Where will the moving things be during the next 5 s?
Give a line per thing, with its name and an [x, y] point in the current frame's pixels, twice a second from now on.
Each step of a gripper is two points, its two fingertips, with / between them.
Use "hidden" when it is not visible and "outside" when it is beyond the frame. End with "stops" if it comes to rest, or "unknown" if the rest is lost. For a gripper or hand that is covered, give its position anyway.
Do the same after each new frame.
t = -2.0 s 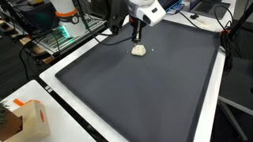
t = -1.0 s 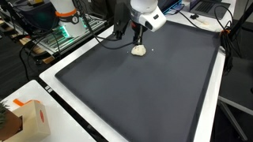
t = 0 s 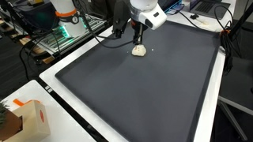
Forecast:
thin wooden stick: [137, 45] [137, 42] [137, 40] [137, 37] [138, 34] [139, 38] [140, 47] [138, 52] [137, 56] [137, 59] [137, 61]
gripper: [136, 45]/[136, 43] [137, 41]/[137, 39] [137, 36]/[137, 34] [136, 30]/[137, 28] [137, 29]/[137, 27] [139, 32]/[139, 31] [140, 41]/[140, 40] [139, 46]/[139, 45] [138, 50]/[139, 49] [139, 53]/[140, 52] [138, 55]/[139, 54]

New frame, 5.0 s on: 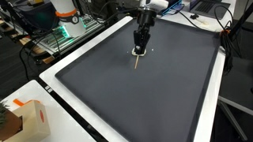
thin wooden stick: [137, 61] [137, 61] [138, 61] [141, 58] [143, 55] [141, 49] [138, 42] [135, 38] [136, 37] [138, 34] [143, 29]
gripper: [138, 55]/[139, 54] [138, 55]/[139, 55] [139, 55]/[140, 54] [143, 53]/[143, 52] [144, 49]/[144, 48] [142, 44]/[142, 43] [138, 36]/[138, 35] [135, 32]/[135, 31] [135, 32]/[135, 31] [140, 28]/[139, 27] [142, 25]/[142, 23]

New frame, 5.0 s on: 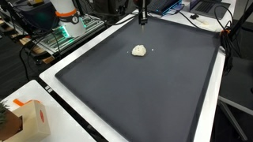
thin wooden stick: [143, 29] [145, 31] [145, 34] [145, 38] [146, 41] [147, 42] [149, 43] [151, 42] [149, 42] [145, 39] [142, 37]
gripper: [142, 25]/[142, 23] [144, 28]/[144, 26] [144, 32]/[144, 30] [143, 35]/[143, 33] [144, 38]/[144, 36] [144, 40]/[145, 38] [146, 40]/[146, 38] [148, 39]/[149, 37] [147, 37]/[147, 35] [142, 34]/[143, 32] [140, 30]/[141, 29]

